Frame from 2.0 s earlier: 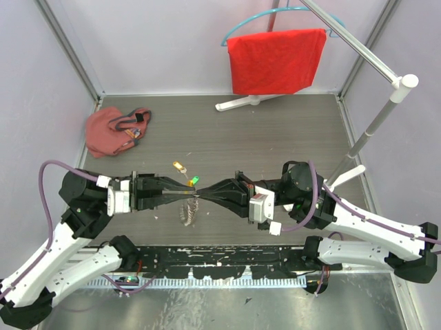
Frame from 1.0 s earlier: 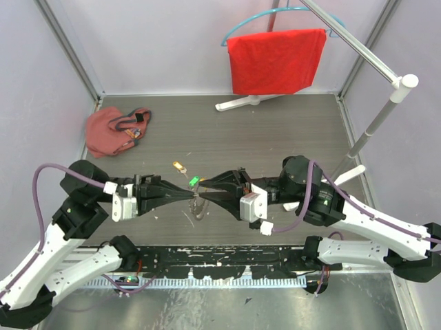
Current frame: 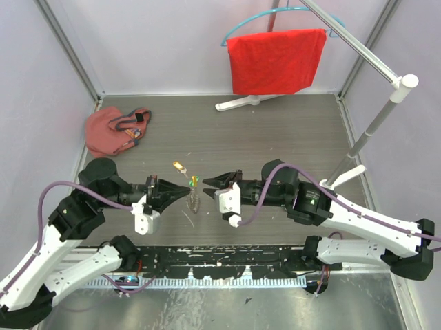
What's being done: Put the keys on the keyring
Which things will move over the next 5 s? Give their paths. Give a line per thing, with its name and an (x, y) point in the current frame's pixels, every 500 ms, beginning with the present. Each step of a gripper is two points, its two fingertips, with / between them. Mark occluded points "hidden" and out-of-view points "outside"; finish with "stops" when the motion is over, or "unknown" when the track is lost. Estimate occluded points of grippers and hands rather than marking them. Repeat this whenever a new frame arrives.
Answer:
large keyring with many small rings: (193, 199) (194, 200) (194, 202) (194, 202) (195, 203) (195, 202) (193, 193) (191, 186) (187, 182) (180, 178) (174, 173)
small yellow-headed key: (194, 181) (197, 181) (198, 182) (196, 182) (194, 182) (193, 181) (192, 173) (188, 173) (179, 172) (170, 167) (162, 161)
robot's left gripper: (190, 191)/(190, 191) (191, 191)/(191, 191) (191, 192)/(191, 192) (192, 187)/(192, 195) (193, 188)/(193, 192) (193, 190)/(193, 190) (195, 184)/(195, 184) (189, 172)/(189, 172) (179, 167)/(179, 167) (171, 164)/(171, 164) (163, 161)/(163, 161)
robot's right gripper: (203, 189)/(203, 182) (197, 193)/(196, 185) (194, 192)/(193, 190) (193, 190)/(193, 190) (193, 189)/(193, 189) (193, 190)/(193, 188) (205, 189)/(206, 174) (235, 162)/(247, 151) (218, 164)/(230, 158) (197, 181)/(202, 174) (194, 185)/(196, 177)

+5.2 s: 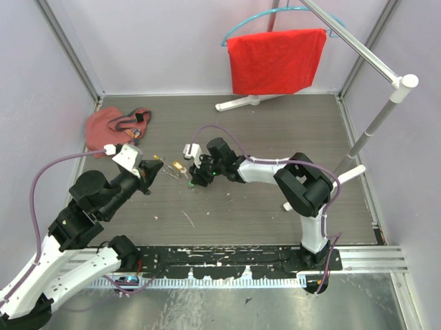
large keyring with many small rings: (171, 171) (165, 177) (170, 174) (175, 173) (175, 174) (172, 174) (176, 169) (194, 161) (208, 161) (202, 173) (202, 170)
key with green tag: (193, 185) (193, 186) (193, 186) (192, 186) (191, 186) (197, 180) (211, 168) (229, 165) (239, 165) (223, 171) (219, 172)
small yellow-headed key: (157, 158) (156, 159) (157, 160) (158, 161) hidden hidden (165, 153) (183, 144) (202, 141) (200, 152) (190, 153)
robot's left gripper: (162, 161)/(162, 161) (164, 161)/(164, 161) (165, 162)/(165, 162) (166, 163)/(166, 163) (167, 163)/(167, 163) (166, 160)/(166, 160) (173, 155)/(173, 155) (191, 148)/(191, 148) (213, 147)/(213, 147) (202, 158)/(202, 158) (200, 157)/(200, 157)
robot's right gripper: (192, 182)/(194, 175) (191, 185)/(192, 180) (190, 185)/(192, 180) (191, 186)/(192, 183) (191, 184)/(191, 184) (196, 176)/(196, 176) (213, 164)/(213, 164) (233, 156)/(233, 156) (239, 158)/(239, 158) (225, 164)/(225, 164) (219, 165)/(219, 165)

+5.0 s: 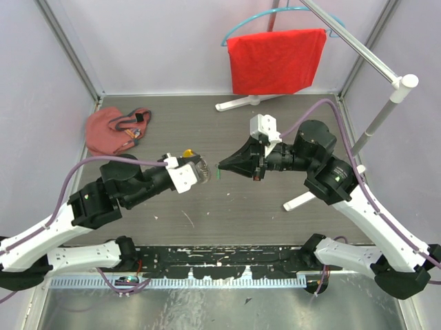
key with green tag: (218, 172) (215, 168) (213, 165) (210, 166) (209, 166) stops
robot's right gripper: (219, 165)/(219, 165) (214, 161)/(214, 161) (211, 157)/(211, 157) (211, 160)/(211, 160) (211, 158)/(211, 158) (208, 158)/(208, 158) stops

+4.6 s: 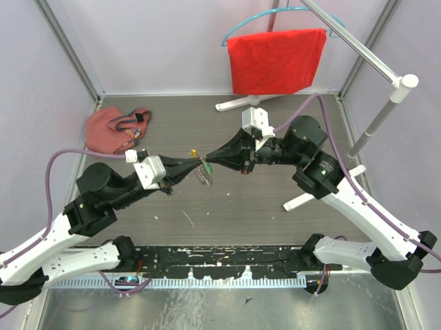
large keyring with many small rings: (203, 172) (205, 173) (204, 174) (201, 174) (200, 173) (199, 173) (202, 176) (209, 183) (211, 189) stops
key with green tag: (208, 166) (207, 164) (206, 163) (205, 162) (206, 162) (204, 164) (207, 168) (212, 176) (215, 182) stops
small yellow-headed key: (194, 153) (194, 155) (192, 155) (189, 156) (188, 156) (190, 154) (194, 156) (203, 162) (208, 167) stops
robot's left gripper: (202, 160)/(202, 160) (201, 160)/(201, 160) (201, 159)/(201, 159) (201, 159)/(201, 159) (200, 159)/(200, 159) (199, 159)/(199, 159) (200, 161)/(200, 161) (207, 169)/(207, 169) (212, 176)/(212, 176) (213, 179)/(213, 179) (211, 174)/(211, 174)
robot's right gripper: (206, 157)/(206, 157) (207, 156)/(207, 156) (207, 155)/(207, 155) (206, 155)/(206, 155) (208, 155)/(208, 155) (209, 156)/(210, 152) (213, 160)/(215, 149) (221, 170)/(221, 155) (222, 175)/(220, 161) (228, 169)/(229, 156) (222, 170)/(221, 161)

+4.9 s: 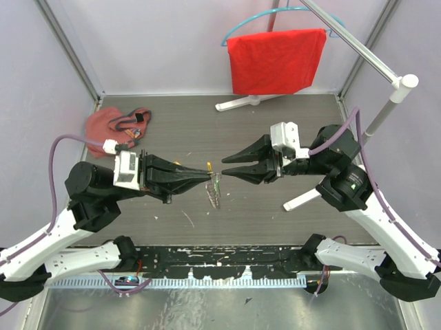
large keyring with many small rings: (214, 190) (215, 189) (217, 188) (218, 188) (221, 188) (225, 187) (223, 189) (225, 188) stops
key with green tag: (216, 183) (220, 178) (222, 177) (221, 178) (224, 180) (227, 180) (229, 180) (229, 179) (229, 180) stops
small yellow-headed key: (209, 167) (212, 165) (213, 164) (211, 164) (214, 165) (217, 165) (219, 164) (218, 164) (220, 164) (223, 165) (227, 164)
robot's left gripper: (210, 174)/(210, 174) (214, 171)/(214, 171) (218, 171)/(218, 171) (216, 171)/(216, 171) (218, 172)/(218, 172) (223, 171)/(223, 171) (223, 171)/(223, 171) (223, 171)/(223, 171) (223, 170)/(223, 170) (223, 163)/(224, 175) (216, 164)/(217, 180)
robot's right gripper: (222, 170)/(222, 161) (223, 174)/(222, 164) (223, 174)/(222, 164) (222, 174)/(221, 161) (242, 169)/(243, 155) (224, 164)/(224, 153) (231, 167)/(231, 155) (227, 168)/(227, 156) (225, 168)/(225, 164) (227, 169)/(227, 169) (229, 167)/(229, 167)

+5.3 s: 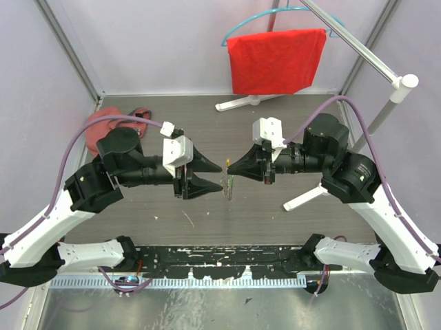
large keyring with many small rings: (227, 186) (227, 191) (225, 192) (226, 194) (227, 195) (227, 196) (223, 191) (220, 188) (222, 187) stops
small yellow-headed key: (228, 164) (226, 169) (225, 170) (225, 172) (226, 172) (226, 171) (221, 169) (218, 166) stops
robot's left gripper: (222, 171)/(223, 187) (219, 168)/(221, 186) (220, 170)/(222, 183) (225, 173)/(226, 183) (228, 177)/(228, 180) (228, 179)/(228, 179) (224, 176)/(224, 176) (223, 174)/(223, 174) stops
robot's right gripper: (228, 169)/(228, 169) (229, 173)/(229, 173) (228, 175)/(228, 175) (228, 177)/(228, 177) (228, 178)/(228, 178) (229, 178)/(229, 178) (238, 177)/(239, 164) (230, 173)/(232, 163) (229, 173)/(230, 165) (227, 171)/(227, 171) (227, 171)/(227, 171)

